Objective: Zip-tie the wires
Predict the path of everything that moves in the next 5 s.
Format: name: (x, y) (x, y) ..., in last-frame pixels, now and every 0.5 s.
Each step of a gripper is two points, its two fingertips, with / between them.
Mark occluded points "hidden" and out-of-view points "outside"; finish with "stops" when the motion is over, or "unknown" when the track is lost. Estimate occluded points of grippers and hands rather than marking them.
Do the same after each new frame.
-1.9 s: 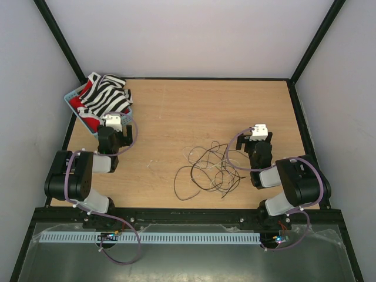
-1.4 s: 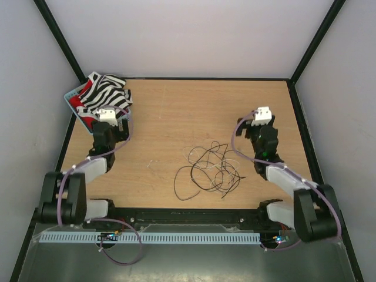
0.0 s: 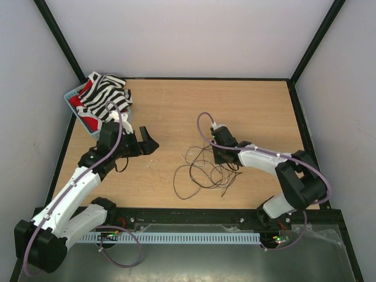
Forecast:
gray wire: (199, 175) (192, 135) (189, 104) (192, 101) (194, 99) stops
black wire: (213, 169) (208, 133) (205, 107) stops
white wire: (209, 166) (202, 126) (199, 96) stops
dark purple wire: (213, 164) (205, 126) (200, 98) stops
robot's left gripper: (140, 147)/(158, 145) (140, 147)/(158, 145) (142, 148)/(160, 145) (148, 130)/(166, 127) (161, 121)/(176, 116) (165, 118)/(177, 113) (165, 117)/(175, 113) (165, 114)/(170, 113) (165, 107)/(165, 107) (156, 106)/(165, 103) (161, 112)/(169, 108)
robot's right gripper: (216, 159)/(217, 159) (205, 112)/(205, 112) (204, 85)/(204, 85) (208, 89)/(222, 88) (223, 126)/(237, 125) (230, 134)/(245, 132) (230, 139)/(245, 138) (230, 139)/(245, 138) (227, 140)/(241, 139) (221, 141)/(238, 139) (222, 141)/(239, 140)

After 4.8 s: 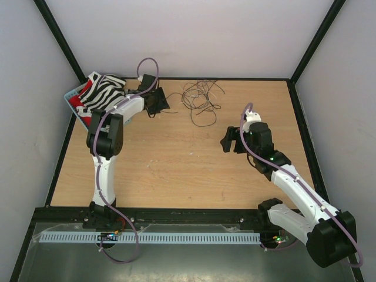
gray wire: (194, 99) (194, 99) (193, 99) (191, 98) (191, 93) (190, 88) (189, 87) (189, 86) (189, 92) (189, 99) (192, 113)
black wire: (203, 105) (203, 105) (203, 105) (202, 105) (201, 103) (199, 100) stops
robot's left gripper: (159, 111)/(168, 108) (161, 113)/(168, 110) (160, 113)/(166, 110) (163, 111)/(163, 111) (161, 81)/(162, 81) (166, 79)/(166, 78) (164, 75)/(165, 75) (164, 74)/(164, 74) (136, 75)/(137, 75) (132, 96)/(132, 96) (147, 128)/(148, 128)
robot's right gripper: (222, 141)/(238, 140) (222, 141)/(239, 139) (223, 141)/(240, 139) (222, 141)/(239, 139) (210, 139)/(225, 138) (194, 114)/(208, 112) (182, 106)/(196, 105) (179, 106)/(190, 106) (189, 89)/(189, 89) (213, 77)/(213, 77) (242, 114)/(242, 114)

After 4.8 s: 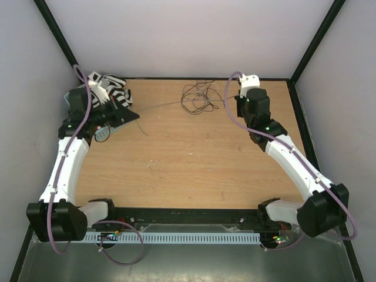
gray wire: (189, 104) (196, 128) (197, 142) (199, 151) stops
black wire: (199, 99) (199, 99) (199, 99) (199, 99) (199, 99) (199, 99) (199, 99) (199, 99) (199, 99) (205, 92) (205, 91)
white wire: (200, 93) (200, 93) (200, 93) (200, 93) (200, 93) (200, 93) (200, 93) (200, 93) (200, 93) (204, 98) (206, 101)
dark purple wire: (201, 98) (201, 98) (201, 98) (201, 98) (201, 98) (201, 98) (201, 98) (201, 98) (201, 98) (202, 104) (203, 107)
robot's left gripper: (139, 116)/(139, 116) (152, 136)/(152, 135) (152, 147)/(153, 147) (151, 150)/(151, 150) (147, 154)/(150, 153) (141, 149)/(151, 146) (136, 125)/(147, 122) (139, 127)/(149, 125) (140, 125)/(149, 123) (142, 91)/(150, 88) (176, 66)/(182, 59)
robot's right gripper: (241, 101)/(241, 101) (242, 133)/(242, 133) (238, 145)/(238, 145) (229, 148)/(239, 144) (223, 140)/(239, 135) (219, 130)/(237, 125) (209, 111)/(225, 105) (207, 106)/(220, 98) (211, 99)/(211, 99) (220, 50)/(220, 50) (211, 68)/(211, 68)

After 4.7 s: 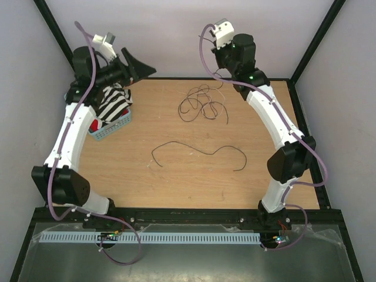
black wire: (207, 89) (203, 93) (202, 95) (202, 97) (200, 95) (200, 95) (200, 91) (203, 79) (209, 62) (211, 76) (221, 105)
white wire: (206, 100) (205, 101) (205, 102) (205, 102) (205, 102) (204, 101) (204, 101) (207, 100) (215, 98) stops
dark purple wire: (203, 106) (203, 108) (203, 108) (203, 108) (203, 108) (203, 108) (203, 108) (207, 107) (214, 103) (211, 102) (211, 102)
robot's left gripper: (148, 75)/(156, 70) (189, 72)/(195, 65) (204, 74)/(211, 67) (209, 71)/(209, 71) (193, 58)/(193, 58) (193, 58)/(194, 58) (193, 59)/(193, 59) (155, 66)/(155, 66) (157, 76)/(157, 76) (161, 79)/(161, 78) (187, 98)/(187, 98)
robot's right gripper: (218, 50)/(218, 50) (210, 72)/(210, 72) (207, 78)/(207, 78) (208, 81)/(211, 79) (209, 98)/(226, 90) (206, 101)/(221, 97) (210, 91)/(214, 90) (226, 63)/(226, 63) (240, 32)/(240, 32) (253, 51)/(253, 51) (273, 93)/(273, 93)

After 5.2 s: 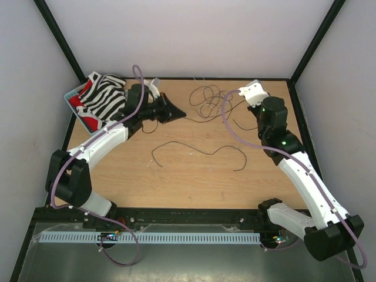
black wire: (226, 116) (210, 131) (194, 129) (190, 127) (190, 127) (190, 127) (201, 129) (211, 139) (215, 152) stops
robot's left gripper: (185, 114)/(185, 114) (165, 134)/(165, 134) (155, 137)/(155, 137) (155, 138)/(155, 137) (155, 138)/(156, 138) (155, 138)/(156, 137) (154, 137)/(155, 137) (154, 143)/(154, 142) (155, 155)/(155, 155) (153, 159)/(154, 158) (152, 159)/(154, 157)
robot's right gripper: (270, 102)/(270, 102) (241, 129)/(242, 128) (230, 134)/(245, 124) (218, 131)/(234, 129) (214, 132)/(224, 131) (216, 132)/(223, 131) (238, 129)/(238, 129) (271, 129)/(271, 129) (277, 143)/(277, 143) (271, 151)/(271, 151) (264, 148)/(269, 147)

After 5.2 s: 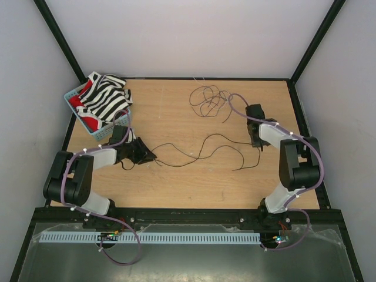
white wire: (213, 99) (213, 99) (213, 99) (213, 99) (213, 99) (213, 99) (213, 99) (213, 99) (219, 92) (224, 75) (227, 58)
robot's left gripper: (152, 159)/(155, 156) (144, 156)/(152, 150) (127, 137)/(139, 129) (129, 133)/(141, 126) (129, 134)/(140, 127) (129, 135)/(140, 128) (129, 135)/(140, 128) (129, 135)/(140, 127) (130, 116)/(141, 110) (133, 74)/(142, 73) (157, 71)/(166, 74)
robot's right gripper: (261, 146)/(267, 144) (243, 128)/(258, 128) (219, 113)/(233, 114) (224, 93)/(234, 94) (229, 95)/(237, 96) (229, 93)/(237, 93) (226, 91)/(234, 91) (228, 94)/(231, 95) (232, 82)/(232, 82) (244, 34)/(244, 34) (246, 20)/(246, 20)

